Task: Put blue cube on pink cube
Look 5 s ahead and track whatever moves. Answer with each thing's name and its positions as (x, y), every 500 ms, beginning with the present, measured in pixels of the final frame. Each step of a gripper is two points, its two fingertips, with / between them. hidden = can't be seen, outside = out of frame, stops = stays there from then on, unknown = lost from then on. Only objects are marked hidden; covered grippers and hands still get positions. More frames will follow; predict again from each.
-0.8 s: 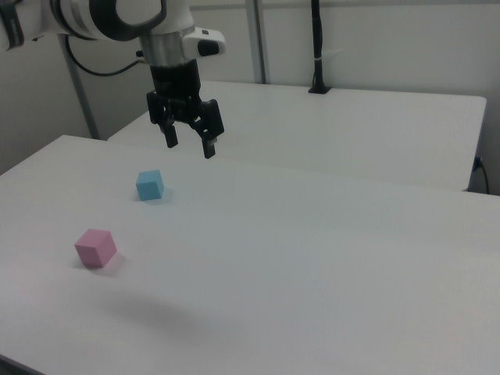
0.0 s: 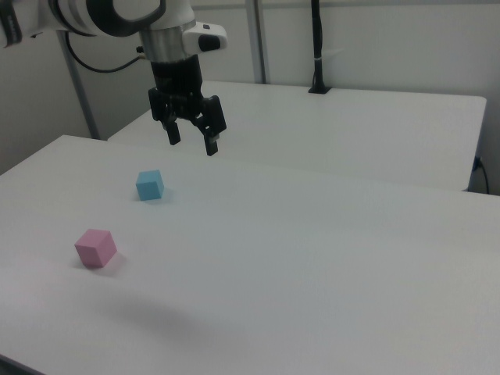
blue cube: (150, 185) (150, 185) (150, 185) (150, 185) (150, 185) (150, 185) (150, 185) (151, 183) (144, 150) (126, 155) (101, 193)
robot gripper: (175, 143)/(212, 154) (172, 146)/(209, 156) (152, 154)/(188, 159) (129, 162)/(162, 162) (129, 167)/(161, 166) (130, 172)/(160, 170) (132, 175)/(160, 175) (136, 176)/(160, 179) (129, 143)/(153, 150) (110, 147)/(135, 155) (85, 186)/(111, 194)

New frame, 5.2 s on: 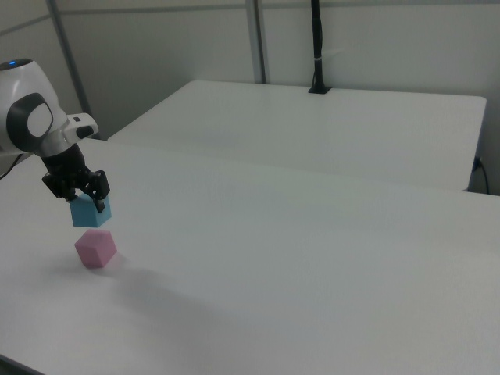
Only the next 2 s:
blue cube: (91, 210) (90, 217) (90, 223) stops
robot gripper: (74, 202)/(101, 211) (74, 209)/(100, 218) (73, 215)/(101, 223) (76, 210)/(108, 216) (108, 160)/(139, 165)

